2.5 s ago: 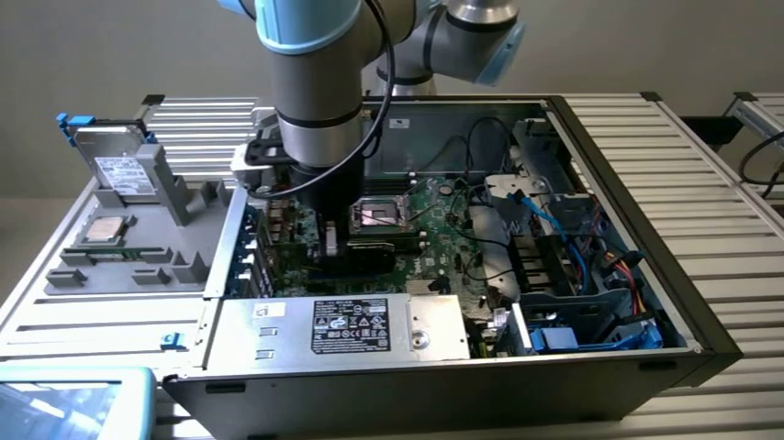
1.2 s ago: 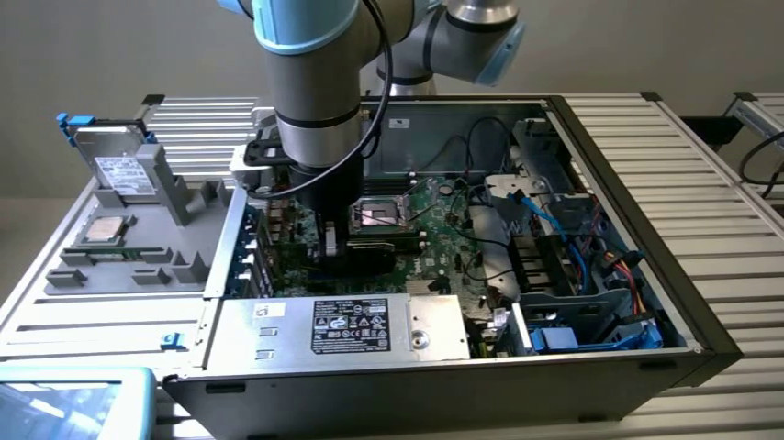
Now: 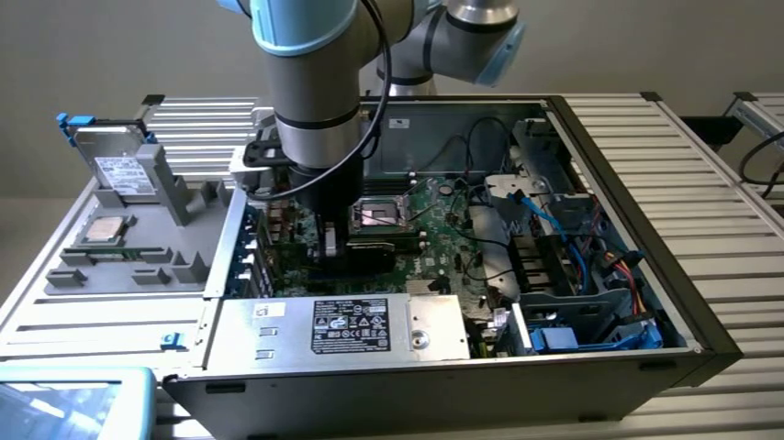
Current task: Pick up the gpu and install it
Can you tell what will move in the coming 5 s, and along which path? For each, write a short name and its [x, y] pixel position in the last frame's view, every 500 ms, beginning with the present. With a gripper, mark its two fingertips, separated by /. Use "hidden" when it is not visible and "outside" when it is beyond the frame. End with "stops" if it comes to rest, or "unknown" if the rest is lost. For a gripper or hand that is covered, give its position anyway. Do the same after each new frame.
gripper: [341, 255]/[341, 271] [340, 247]/[340, 263] [339, 236]/[339, 252] [337, 225]/[337, 241] [335, 219]/[335, 235] [335, 219]/[335, 235] [335, 219]/[335, 235] [335, 223]/[335, 230] [331, 227]/[331, 228] stops

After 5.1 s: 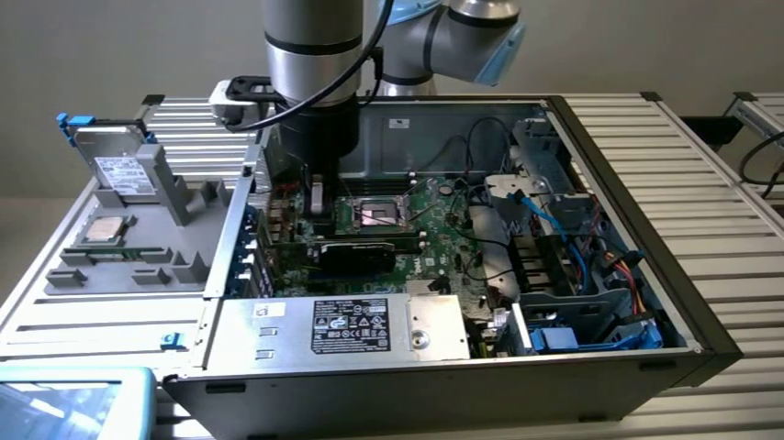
gripper: [326, 230]/[326, 231] [324, 232]/[324, 233] [322, 233]/[322, 234] [325, 235]/[324, 236] [325, 238]/[324, 239] [324, 241]/[323, 242] [323, 238]/[323, 239] [329, 230]/[329, 232] [346, 230]/[346, 231] [350, 239]/[350, 240] [350, 242]/[350, 243]

